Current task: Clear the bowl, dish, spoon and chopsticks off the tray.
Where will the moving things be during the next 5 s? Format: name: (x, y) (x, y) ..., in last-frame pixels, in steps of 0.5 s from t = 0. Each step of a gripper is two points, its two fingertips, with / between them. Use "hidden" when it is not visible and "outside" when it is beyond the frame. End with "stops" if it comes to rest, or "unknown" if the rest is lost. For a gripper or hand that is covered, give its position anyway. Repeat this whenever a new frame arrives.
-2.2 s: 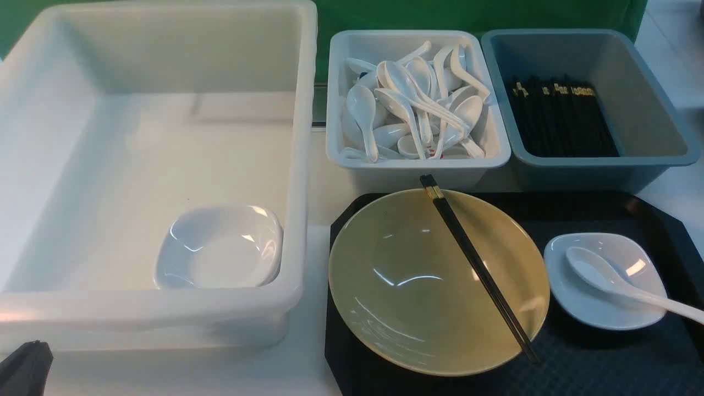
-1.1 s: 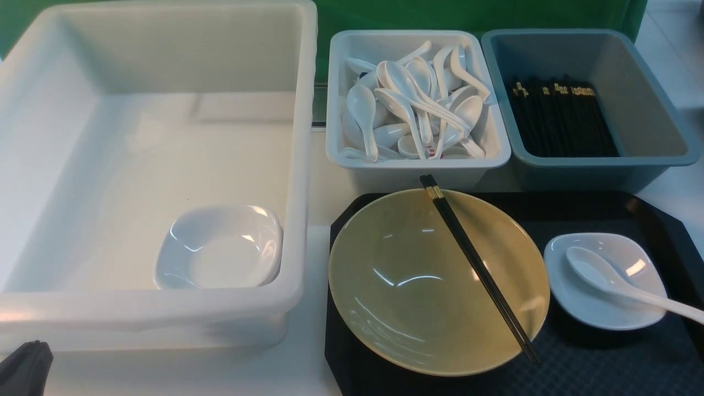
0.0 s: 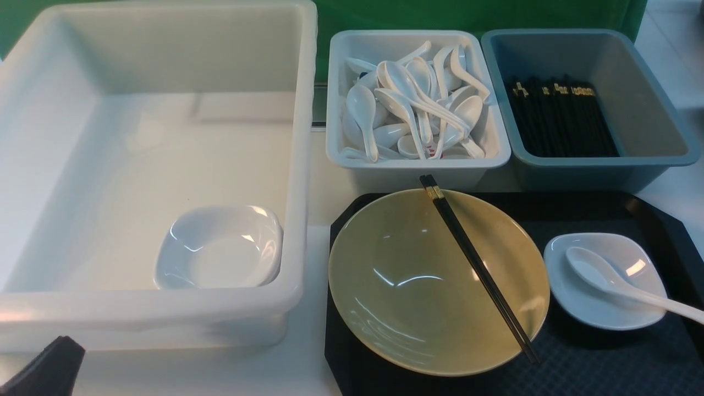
black chopsticks: (481, 271) (481, 271) (481, 271) (481, 271) (481, 271) (489, 264) (562, 107) (575, 92) (570, 119) stops
robot's left gripper: (72, 352)/(72, 352) (103, 336)/(103, 336) (95, 261)/(95, 261) (228, 275)/(228, 275) (282, 294)/(282, 295) (290, 272)/(290, 272) (293, 266)/(293, 267) (307, 254)/(308, 255) (348, 193)/(349, 193) (425, 222)/(425, 223) (434, 275)/(434, 276)
robot's right gripper: outside outside outside (573, 229)/(575, 227) (460, 262)/(493, 236) (465, 278)/(480, 266) (530, 110)/(539, 104) (572, 18)/(584, 18) (600, 39)/(652, 24) (679, 193)/outside (636, 289)/(673, 267)

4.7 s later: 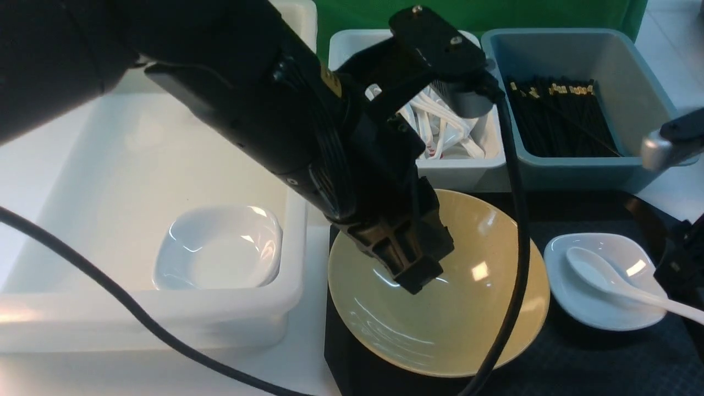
white soup spoon: (627, 285) (627, 285) (629, 288) (553, 130) (465, 62) (431, 97) (436, 103) stops
large tan bowl: (439, 282) (439, 282) (439, 282) (439, 282) (439, 282) (439, 282) (439, 282) (371, 240) (244, 162) (118, 85) (80, 144)
robot's left gripper: (439, 248)/(440, 249) (434, 276)/(434, 277) (432, 280)/(432, 281) (344, 278)/(345, 278) (256, 334)/(257, 335) (277, 270)/(281, 272) (348, 187)/(382, 217) (367, 209)/(398, 232) (384, 183)/(386, 184) (38, 28)/(40, 27) (12, 165)/(14, 164)
robot's right gripper: (666, 280)/outside (611, 302)/(642, 278) (605, 312)/(630, 291) (592, 196)/(609, 184) (436, 4)/outside (443, 26)/(485, 6) (598, 68)/(608, 61) (658, 165)/(667, 157) (657, 164)/(667, 156) (562, 110)/(570, 98) (524, 129)/(531, 117)

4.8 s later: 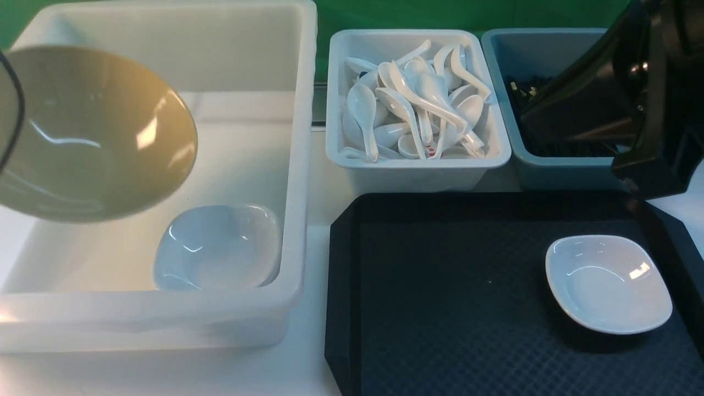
large tan bowl: (79, 133) (82, 165) (87, 190) stops
small white dish: (608, 284) (608, 284) (608, 284) (608, 284) (608, 284) (602, 282) (481, 264) (302, 237) (209, 228) (214, 241) (215, 243)
robot's left gripper: outside (25, 188)/(32, 185) outside/(10, 121) (324, 109)/(375, 124) (535, 244)/(580, 270) (572, 258)/(583, 263) (470, 42)/(471, 43) (156, 142)/(158, 143) (165, 198)/(173, 201) (97, 169)/(162, 191) (96, 195)/(101, 196)
robot's right gripper: (532, 127)/(539, 114) (524, 140)/(531, 127) (547, 152)/(554, 138) (666, 113)/(680, 101) outside outside outside (507, 204)/(513, 194) (497, 205)/(502, 196) (499, 210)/(504, 200) (519, 213)/(525, 202)

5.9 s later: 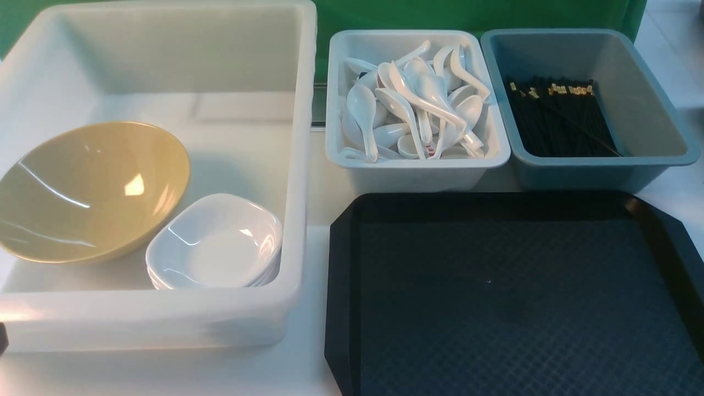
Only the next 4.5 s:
robot's left gripper: outside outside outside outside outside outside (4, 328)/(4, 328) (18, 332)/(19, 332) (32, 356)/(33, 356) (32, 356)/(33, 356)

